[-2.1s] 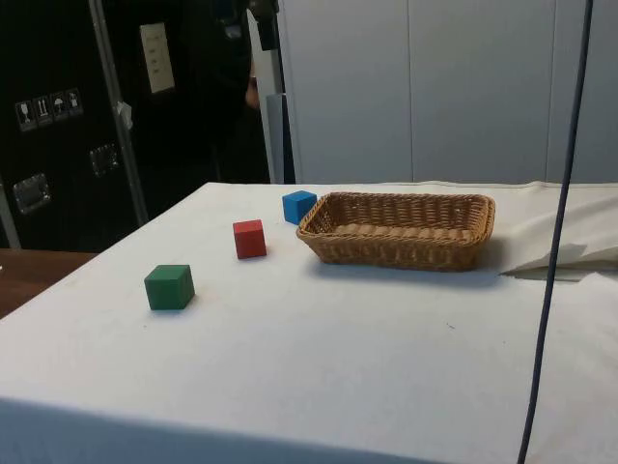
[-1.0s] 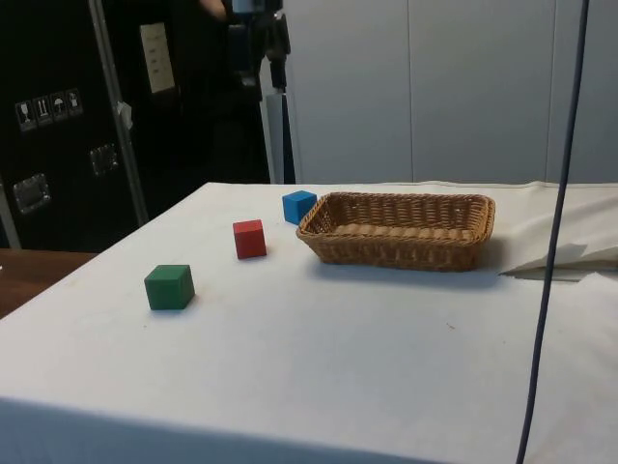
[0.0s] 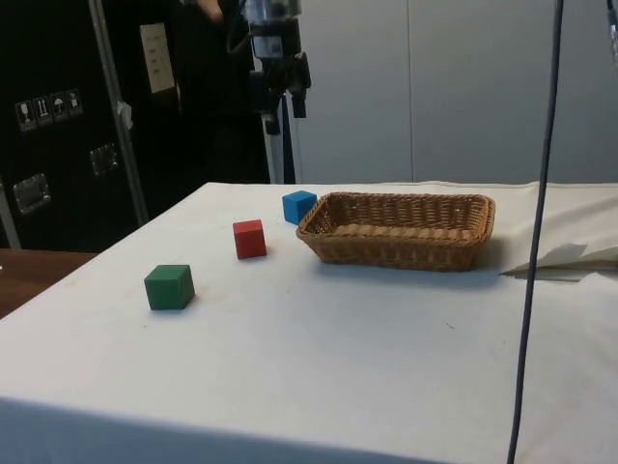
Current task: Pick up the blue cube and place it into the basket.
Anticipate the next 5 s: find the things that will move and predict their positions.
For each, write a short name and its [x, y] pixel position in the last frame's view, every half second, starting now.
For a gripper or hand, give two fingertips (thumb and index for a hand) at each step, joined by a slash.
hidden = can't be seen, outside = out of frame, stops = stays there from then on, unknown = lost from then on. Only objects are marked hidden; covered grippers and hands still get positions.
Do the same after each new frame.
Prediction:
blue cube: [299, 207] [299, 207] [299, 207] [299, 207] [299, 207] [299, 207] [300, 207] [301, 207] [301, 207] [300, 203] [296, 183]
robot gripper: [273, 132]/[300, 116] [277, 149]/[305, 131] [280, 165]/[309, 147] [284, 181]/[314, 162] [284, 195]/[314, 176] [284, 207]/[315, 187] [282, 212]/[315, 192] [285, 214]/[314, 195] [289, 215]/[313, 197] [291, 212]/[312, 195] [286, 192]/[308, 175]
human hand: [220, 15]/[217, 23] [218, 15]/[216, 23] [216, 15]/[215, 23] [214, 14]/[214, 22] [208, 7]/[210, 15] [208, 6]/[208, 14] [208, 5]/[207, 13] [210, 5]/[208, 13] [213, 6]/[210, 15] [215, 7]/[212, 16] [216, 11]/[216, 20]

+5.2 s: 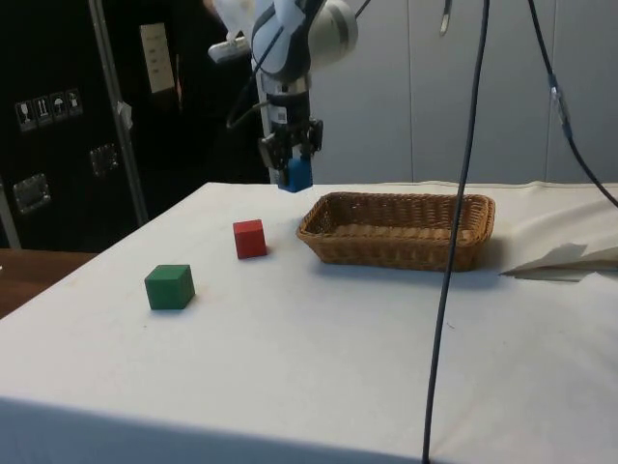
blue cube: [295, 175] [292, 153] [290, 130] [300, 116] [314, 113] [334, 118] [355, 135] [376, 153] [395, 171] [405, 191] [404, 210]
robot gripper: [284, 185]/[306, 167] [282, 161]/[305, 145] [280, 137]/[303, 122] [289, 123]/[314, 108] [303, 121]/[327, 106] [324, 127]/[347, 110] [346, 144]/[367, 127] [367, 162]/[387, 145] [388, 182]/[403, 162] [401, 203]/[412, 182] [399, 223]/[410, 200]
human hand: [216, 13]/[217, 21] [201, 53]/[200, 62] [186, 94]/[183, 102] [186, 102]/[181, 109] [190, 104]/[184, 113] stops

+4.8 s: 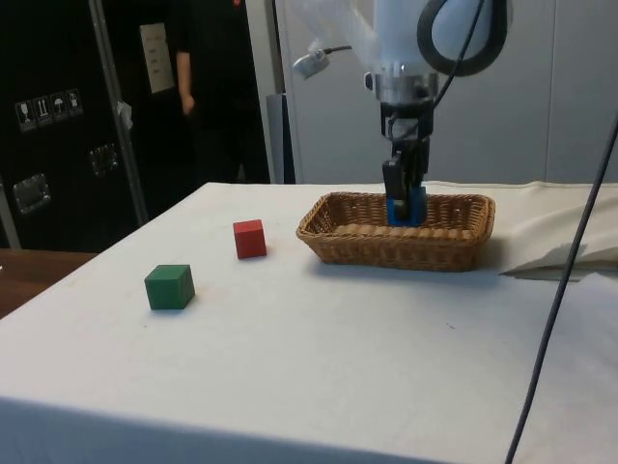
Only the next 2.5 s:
blue cube: [407, 206] [399, 216] [398, 220] stops
robot gripper: [402, 218]/[412, 196] [396, 230]/[407, 207] [391, 229]/[405, 206] [387, 225]/[404, 202] [382, 209]/[401, 187] [372, 188]/[394, 167]

